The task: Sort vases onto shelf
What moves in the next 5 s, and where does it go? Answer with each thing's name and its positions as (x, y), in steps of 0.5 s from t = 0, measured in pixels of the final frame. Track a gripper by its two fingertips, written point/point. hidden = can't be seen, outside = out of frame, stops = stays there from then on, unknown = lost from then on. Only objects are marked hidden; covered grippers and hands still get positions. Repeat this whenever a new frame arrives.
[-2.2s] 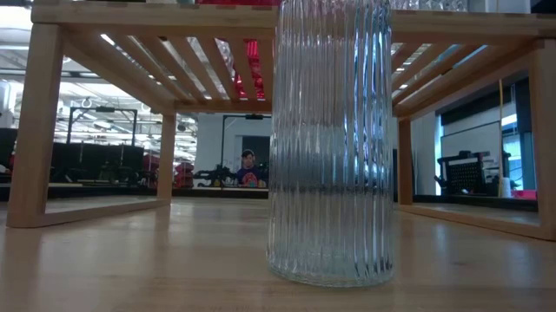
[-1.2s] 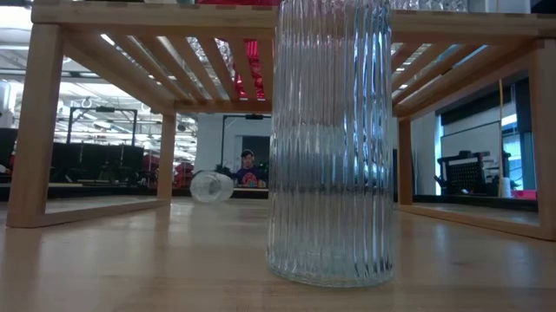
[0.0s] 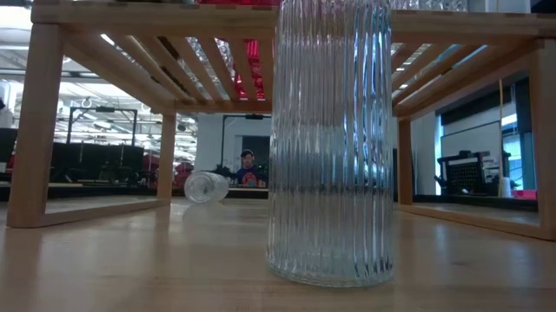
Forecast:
small textured clear glass vase: (207, 187) (202, 187) (197, 187) (198, 187) (199, 187) (189, 186) (184, 185) (185, 173) (186, 157) (188, 141) (169, 60)
left gripper: (156, 87)/(193, 80) (194, 160)/(222, 139) (181, 177)/(223, 178) (176, 180)/(223, 184) (174, 183)/(224, 189) (207, 166)/(226, 162) (207, 160)/(216, 156) (201, 155)/(215, 151) (196, 149)/(217, 145) (191, 143)/(219, 139) (167, 64)/(192, 60)

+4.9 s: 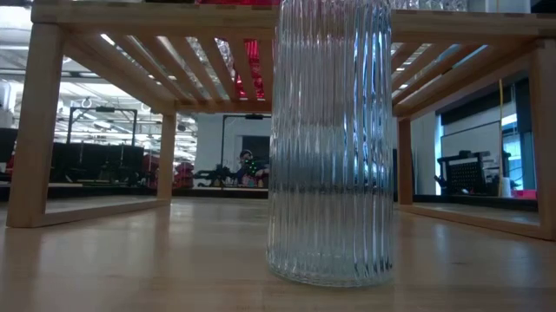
small textured clear glass vase: (169, 65) (165, 39) (169, 36) (177, 41) (186, 46) (194, 51) (198, 54) stops
left gripper: (169, 69)/(193, 65) (159, 42)/(189, 39) (159, 39)/(191, 36) (165, 43)/(199, 40) (171, 47)/(207, 44) (174, 51)/(215, 47) (167, 49)/(220, 44) (152, 28)/(207, 22) (143, 16)/(200, 9) outside (103, 43)/(222, 0)

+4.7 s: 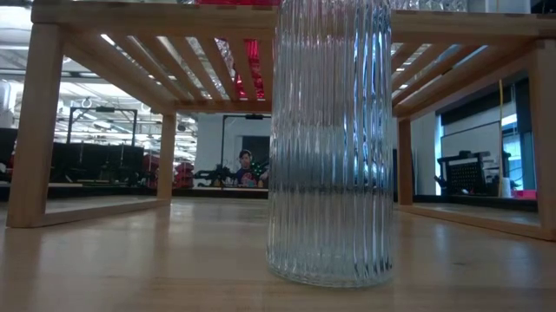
tall ribbed clear glass vase: (331, 134) (331, 134) (340, 134) (356, 134) (368, 134) (372, 132) (395, 124) (386, 104) (315, 121) (203, 164) (113, 197)
small textured clear glass vase: (198, 54) (198, 54) (201, 56) (206, 60) (210, 62) stops
slatted wooden shelf: (288, 108) (288, 108) (290, 110) (294, 113) (296, 115) stops
left gripper: outside (103, 43)/(222, 0) (137, 70)/(263, 23) (179, 85)/(303, 32) (213, 97)/(334, 39) (217, 96)/(337, 35) (219, 89)/(345, 17) (202, 73)/(331, 5) outside outside outside

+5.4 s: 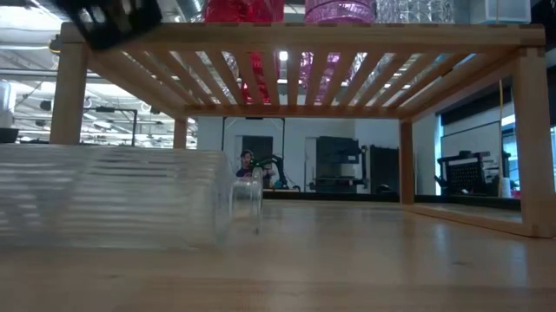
tall ribbed clear glass vase: (113, 197) (109, 192) (101, 192) (101, 192) (102, 192) (92, 191) (73, 189) (57, 191) (60, 169) (80, 82) hidden
round red glass vase: (238, 7) (238, 7) (238, 7) (234, 15) stops
left gripper: outside (167, 175)/(130, 143) (170, 147)/(156, 153) (188, 123)/(204, 65) (185, 147)/(214, 110) (169, 157)/(184, 140) (144, 160)/(128, 161) (53, 179)/(27, 202) (37, 183)/(4, 196) (39, 100)/(4, 130) outside

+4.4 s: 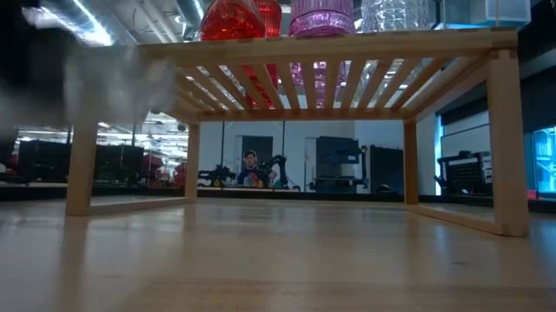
tall ribbed clear glass vase: (80, 82) hidden hidden hidden hidden hidden (158, 13) (176, 17) (187, 17) stops
round red glass vase: (233, 17) (233, 17) (233, 17) (230, 18) (231, 20) (238, 21) (242, 22) (242, 22) (242, 22) (245, 22) (248, 22)
left gripper: (39, 100)/(4, 130) outside outside outside outside outside (124, 17)/(190, 6) (145, 33)/(207, 18) (158, 37)/(216, 23) (157, 40)/(219, 29) (156, 43)/(222, 36)
right gripper: outside outside outside (453, 99)/(465, 49) (488, 140)/(489, 60) outside outside outside outside outside outside

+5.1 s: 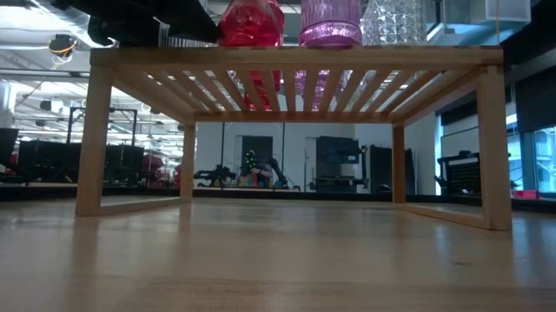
left gripper: (156, 43)/(222, 37) (166, 24)/(235, 22) (166, 9)/(236, 8) outside outside outside outside (119, 48)/(167, 16) (111, 79)/(157, 45) (101, 115)/(142, 81) (91, 150)/(128, 116)
right gripper: outside outside outside outside outside outside outside (504, 62)/(458, 33) (506, 83)/(464, 45) (513, 103)/(475, 57) (520, 122)/(486, 69)

